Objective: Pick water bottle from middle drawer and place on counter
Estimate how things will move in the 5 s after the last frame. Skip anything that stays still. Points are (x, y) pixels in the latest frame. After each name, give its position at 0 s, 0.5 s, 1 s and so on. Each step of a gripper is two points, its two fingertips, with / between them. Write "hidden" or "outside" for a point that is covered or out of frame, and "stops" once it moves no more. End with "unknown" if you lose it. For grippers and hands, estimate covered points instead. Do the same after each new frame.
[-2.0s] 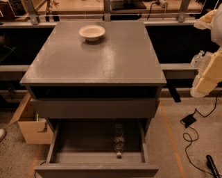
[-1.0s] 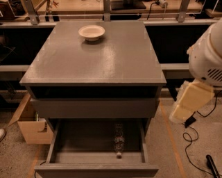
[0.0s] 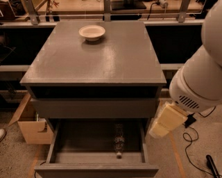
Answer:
robot gripper with tan fingers: (153, 135)/(174, 89) (149, 139)/(169, 96) (140, 147)/(157, 110) (133, 151)/(149, 118) (128, 151)/(145, 121) (127, 150)/(144, 122) (119, 153)/(135, 126) (112, 153)/(127, 129) (104, 154)/(119, 132) (102, 152)/(116, 132) (99, 150)/(113, 132)

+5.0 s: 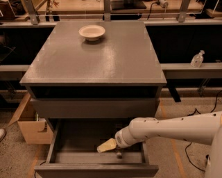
clear plastic water bottle: (119, 140) (119, 140) (119, 140) (119, 140) (116, 141) (112, 142) (111, 141) (108, 139) (105, 141) stops
robot gripper with tan fingers: (99, 150)/(113, 132) (99, 150)/(112, 133) (99, 149)/(112, 132) (100, 148)/(113, 132) (103, 147)/(113, 135) (107, 146)/(112, 138) (108, 146)/(112, 139) (106, 145)/(110, 139) (105, 148)/(110, 140) stops

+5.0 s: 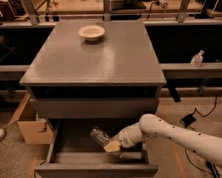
clear plastic water bottle: (105, 141) (105, 138) (104, 134) (103, 130) (101, 127) (101, 122) (103, 113) (104, 110) (104, 104) (105, 91) (103, 80)
robot gripper with tan fingers: (105, 149)/(110, 141) (105, 146)/(110, 137) (104, 143)/(109, 133) (104, 140)/(108, 129) (102, 137)/(107, 125) (103, 131)/(107, 119) (105, 123)/(108, 109) (106, 120)/(109, 107) (106, 114)/(109, 99) (108, 101)/(110, 85) (106, 89)/(107, 72)

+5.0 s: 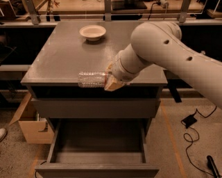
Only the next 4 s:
clear plastic water bottle: (103, 80) (93, 74) (84, 70) (80, 67) (80, 67) (79, 68) (78, 66) stops
robot gripper with tan fingers: (106, 89)/(107, 72) (97, 82)/(96, 67) (89, 76)/(87, 62) (86, 74)/(83, 59) (86, 74)/(83, 59) (86, 77)/(82, 58) (92, 86)/(79, 49) (96, 83)/(83, 46) (105, 76)/(94, 39)

